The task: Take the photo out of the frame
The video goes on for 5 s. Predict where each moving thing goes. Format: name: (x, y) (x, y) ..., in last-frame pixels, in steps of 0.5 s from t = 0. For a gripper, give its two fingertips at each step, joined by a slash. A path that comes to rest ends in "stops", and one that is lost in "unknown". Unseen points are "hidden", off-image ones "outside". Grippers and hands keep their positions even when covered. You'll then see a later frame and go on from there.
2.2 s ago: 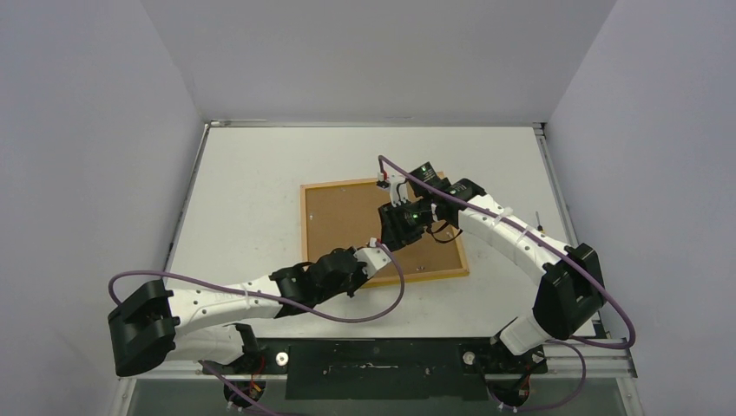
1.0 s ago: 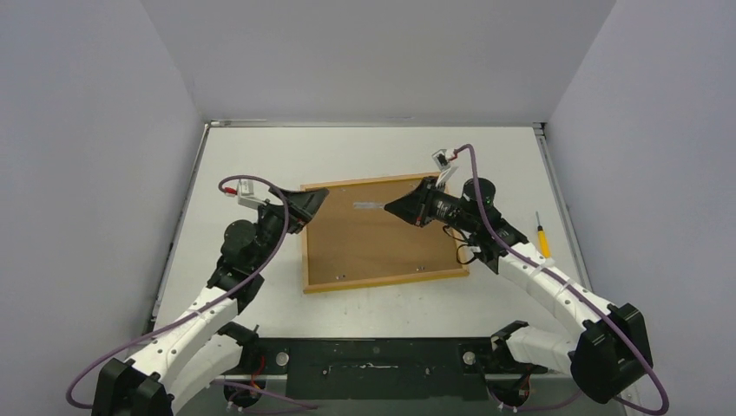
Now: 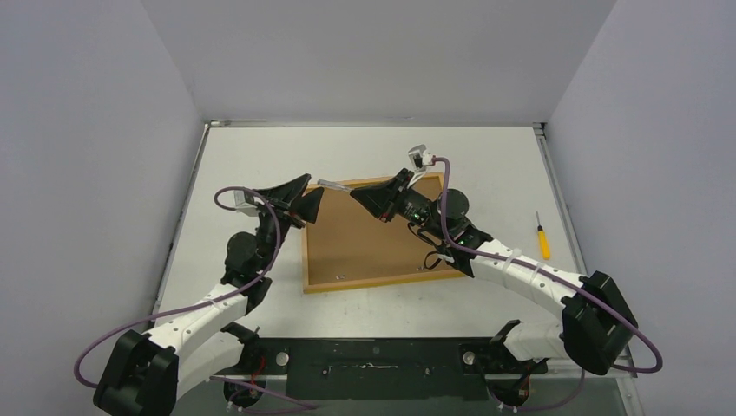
clear-handled screwdriver: (343, 188) (335, 191) (329, 194) (320, 183) (320, 184) hidden hidden hidden hidden hidden hidden
robot's left gripper: (321, 186)/(309, 174) (323, 186)/(315, 177) (309, 182)/(308, 180) (303, 167)/(306, 166) (313, 159)/(317, 158) (329, 154)/(333, 154) (332, 158)/(336, 158) stops
robot's right gripper: (351, 191)/(353, 190) (342, 196)/(343, 195) (333, 210)/(352, 192) (367, 210)/(388, 202) (373, 245)/(375, 244) (364, 253)/(365, 253) stops

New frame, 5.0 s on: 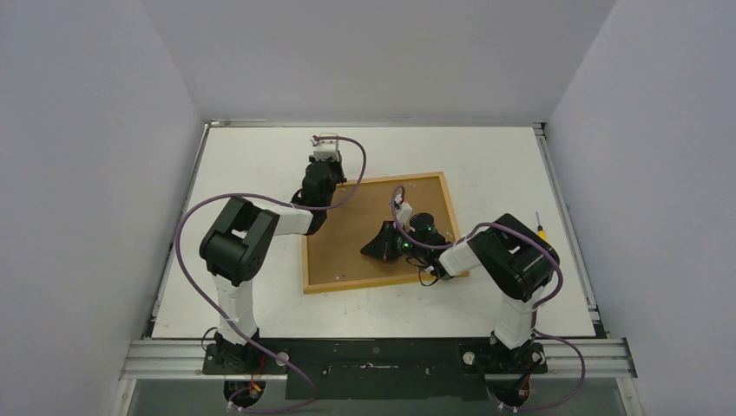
clear-handled screwdriver: hidden hidden (337, 180) (337, 178) (337, 177) (337, 176) (336, 176) (333, 182) (319, 189) (301, 214) (289, 242)
robot's left gripper: (335, 155)/(339, 156) (333, 157)/(337, 157) (332, 161)/(336, 161) (333, 159)/(337, 159) (335, 161)/(339, 161) (335, 160)/(338, 160) (335, 160)/(339, 160) (332, 166)/(336, 166) (316, 165)/(320, 164) (295, 199)/(300, 198) (277, 223)/(281, 222)

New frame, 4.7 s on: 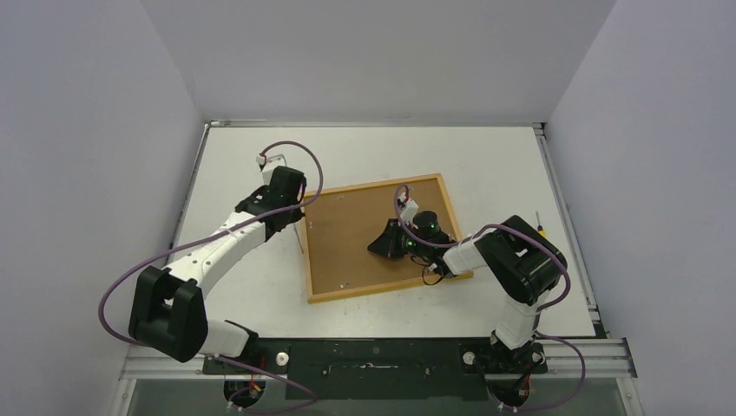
clear-handled screwdriver: (294, 230) (285, 250) (291, 253) stops
robot's left gripper: (287, 213)/(291, 212) (279, 232)/(283, 231) (281, 234)/(289, 233) (280, 229)/(296, 225) (294, 253)/(316, 247) (300, 266)/(315, 263) (309, 261)/(313, 260) (309, 257)/(312, 256) (307, 250)/(311, 249) stops
robot's right gripper: (369, 246)/(370, 246) (370, 245)/(372, 245) (371, 245)/(373, 245) (374, 237)/(376, 237) (386, 226)/(397, 222) (401, 235)/(412, 232) (381, 251)/(392, 243) (370, 262)/(394, 236) (344, 311)/(356, 273) (347, 308)/(349, 279) (349, 288)/(352, 267)

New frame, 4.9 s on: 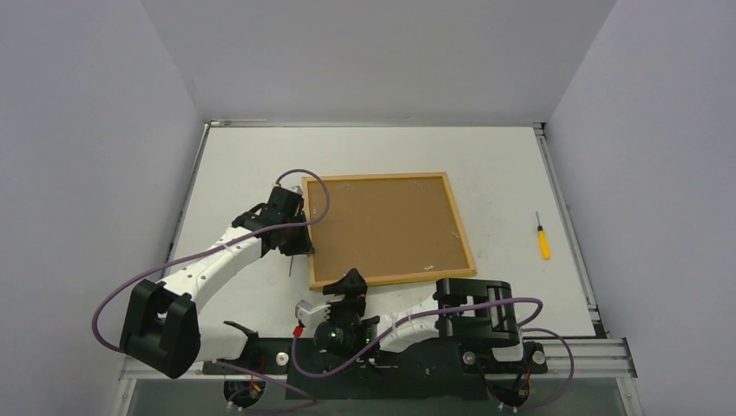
yellow wooden picture frame: (384, 228) (385, 229) (383, 228) (383, 225) (383, 223) (379, 224) (369, 224) (358, 221) (362, 207) (375, 192) (379, 189)
robot's left gripper: (309, 250)/(313, 249) (309, 251)/(313, 250) (301, 240)/(311, 237) (293, 235)/(316, 223) (311, 221)/(322, 212) (314, 218)/(318, 215) (306, 217)/(310, 213) (299, 205)/(303, 201) (281, 184)/(294, 173) (262, 177)/(283, 162) (280, 181)/(299, 169)
robot's right gripper: (348, 291)/(352, 268) (350, 277)/(350, 271) (348, 274)/(349, 268) (349, 266)/(352, 260) (354, 265)/(357, 257) (345, 277)/(356, 257) (345, 279)/(363, 251) (347, 268)/(354, 259) (354, 250)/(361, 242) (378, 230)/(386, 223) (391, 231)/(399, 224)

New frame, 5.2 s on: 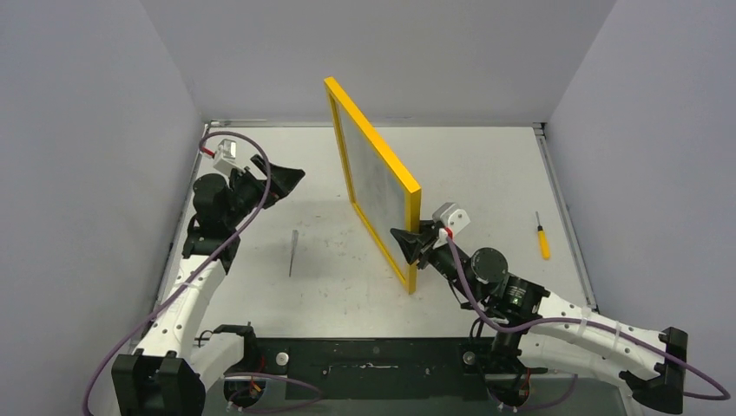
yellow wooden picture frame: (376, 190) (375, 187) (389, 185) (401, 191) (402, 200) (395, 204) (390, 206) (391, 206) (391, 207) (391, 208) (392, 214)
robot's left gripper: (286, 181)/(302, 171) (297, 188)/(309, 179) (304, 194)/(316, 185) (305, 200)/(317, 190) (306, 210)/(320, 199) (312, 220)/(331, 211) (313, 208)/(335, 202) (312, 181)/(335, 177) (325, 175)/(348, 175) (333, 185)/(348, 185) (327, 205)/(341, 203)
robot's right gripper: (391, 227)/(399, 221) (393, 224)/(399, 218) (413, 209)/(419, 208) (434, 210)/(437, 213) (438, 221)/(439, 225) (431, 223)/(433, 228) (434, 227)/(438, 233) (438, 216)/(454, 232) (443, 216)/(460, 232) (444, 217)/(461, 232) (440, 210)/(457, 224)

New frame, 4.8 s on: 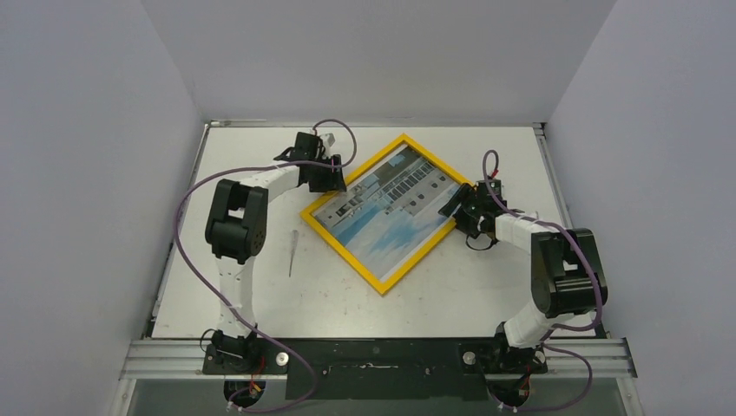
yellow wooden picture frame: (390, 210) (394, 219) (397, 228) stops
clear-handled screwdriver: (292, 253) (292, 253) (292, 253) (292, 253) (292, 253) (293, 252) (317, 244) (364, 227) (382, 223) (407, 221) hidden
robot's left gripper: (332, 192)/(346, 190) (325, 225)/(337, 220) (334, 254)/(347, 249) (290, 229)/(308, 223) (285, 240)/(298, 237) (282, 236)/(286, 235) (310, 224)/(314, 222) (359, 219)/(362, 217) (369, 216)/(371, 215) (329, 220)/(353, 211) (315, 225)/(345, 223)
robot's right gripper: (440, 213)/(457, 227) (436, 202)/(456, 215) (436, 198)/(458, 210) (445, 206)/(471, 218) (450, 211)/(476, 222) (450, 218)/(476, 228) (423, 217)/(445, 220) (368, 233)/(380, 229) (366, 230)/(369, 229) (437, 210)/(442, 210) (493, 231)/(498, 232)

